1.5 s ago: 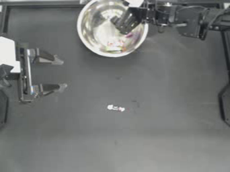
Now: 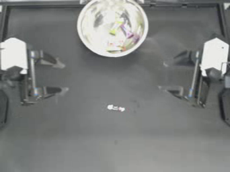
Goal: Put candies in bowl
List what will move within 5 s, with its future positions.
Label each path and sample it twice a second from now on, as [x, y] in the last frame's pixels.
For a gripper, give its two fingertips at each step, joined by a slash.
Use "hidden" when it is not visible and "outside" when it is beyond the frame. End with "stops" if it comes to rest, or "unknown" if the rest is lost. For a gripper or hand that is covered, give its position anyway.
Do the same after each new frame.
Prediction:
white and red wrapped candy: [116, 108] [116, 108] [116, 108] [116, 108] [116, 108] [116, 108] [116, 108] [116, 107] [117, 105] [117, 85] [116, 53]
left gripper: [65, 66]/[68, 89] [85, 71]/[88, 94] [102, 84]/[103, 106] [112, 89]/[111, 110] [119, 94]/[117, 111] [120, 98]/[117, 113] [119, 101]/[116, 113] [117, 104]/[117, 109] [118, 103]/[117, 107] [117, 83]/[117, 87] [115, 51]/[116, 55]
right gripper: [164, 64]/[158, 88] [169, 75]/[166, 98] [169, 79]/[167, 103] [168, 81]/[166, 104] [167, 82]/[166, 105] [166, 83]/[166, 106] [166, 83]/[166, 106] [166, 83]/[166, 106] [166, 83]/[166, 106] [166, 84]/[165, 107] [165, 85]/[164, 108]

